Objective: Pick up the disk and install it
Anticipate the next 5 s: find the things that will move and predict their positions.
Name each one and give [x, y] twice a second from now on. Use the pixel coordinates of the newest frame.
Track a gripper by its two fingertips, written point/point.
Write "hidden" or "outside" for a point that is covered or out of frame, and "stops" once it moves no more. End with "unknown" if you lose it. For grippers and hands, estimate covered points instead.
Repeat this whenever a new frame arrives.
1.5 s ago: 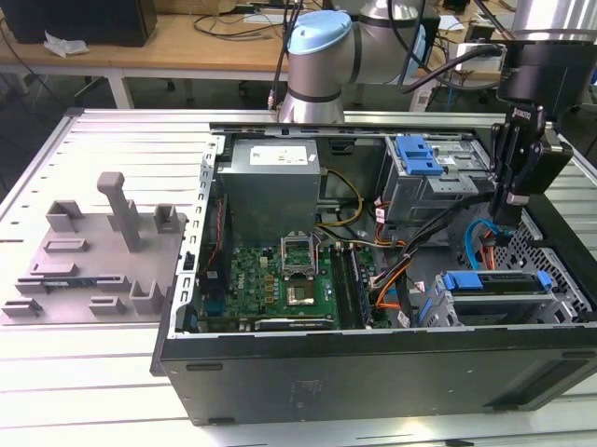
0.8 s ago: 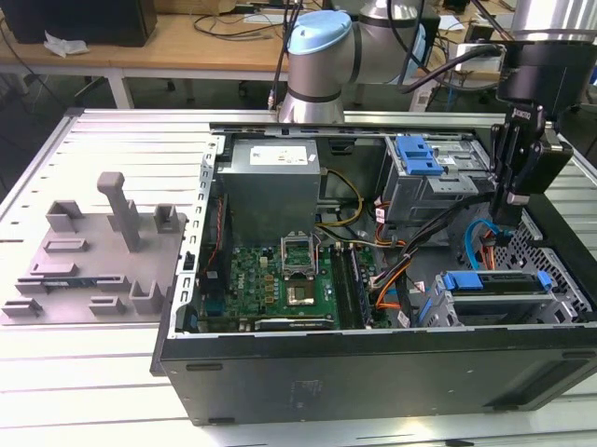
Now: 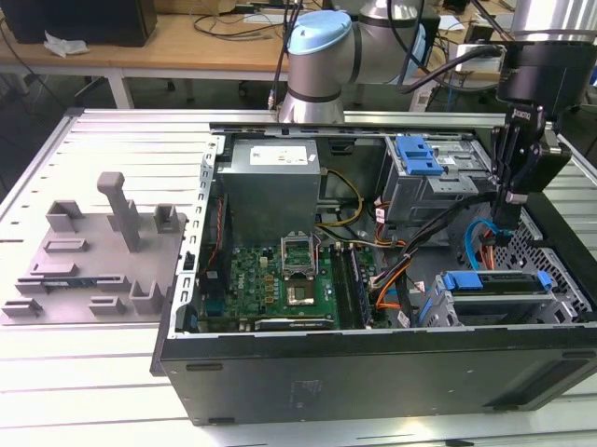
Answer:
black SATA power connector with orange and red wires: [493, 241] [496, 241] [499, 240] [503, 242] [508, 246] [508, 246] [507, 246] [507, 246] [509, 247] [513, 250] [517, 253]
gripper: [505, 218]/[507, 220] [508, 217]/[510, 220] [514, 217]/[517, 219] [521, 226]/[523, 229] [526, 235]/[529, 238] [523, 234]/[525, 237] [520, 236]/[523, 239] [519, 237]/[521, 240] [520, 238]/[523, 242] [523, 244]/[525, 248] [524, 248]/[526, 252]

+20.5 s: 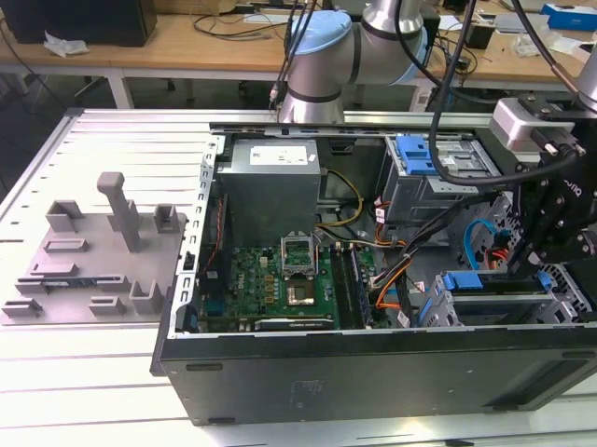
gripper: [521, 264]/[524, 269] [520, 265]/[523, 270] [520, 266]/[522, 271] [519, 267]/[522, 272] [518, 269]/[521, 274] [518, 269]/[521, 275] [521, 261]/[527, 272] [530, 249]/[537, 260] [540, 236]/[547, 247] stops

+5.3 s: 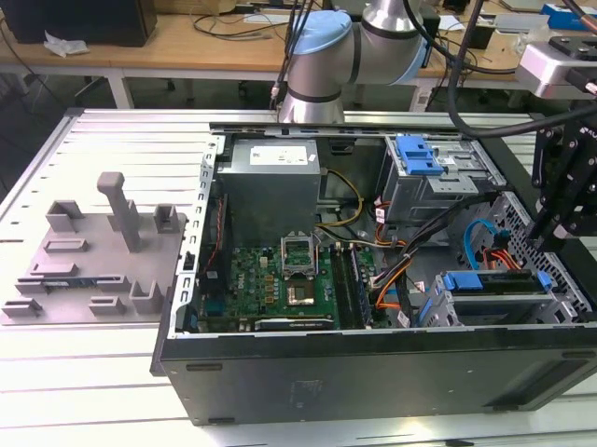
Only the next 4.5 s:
gripper: [540, 236]/[547, 246] [540, 236]/[547, 246] [533, 222]/[540, 232] [527, 217]/[538, 231] [510, 220]/[519, 233] [505, 223]/[515, 237] [504, 227]/[514, 241] [501, 229]/[510, 243] [501, 231]/[508, 241] [503, 234]/[506, 239]

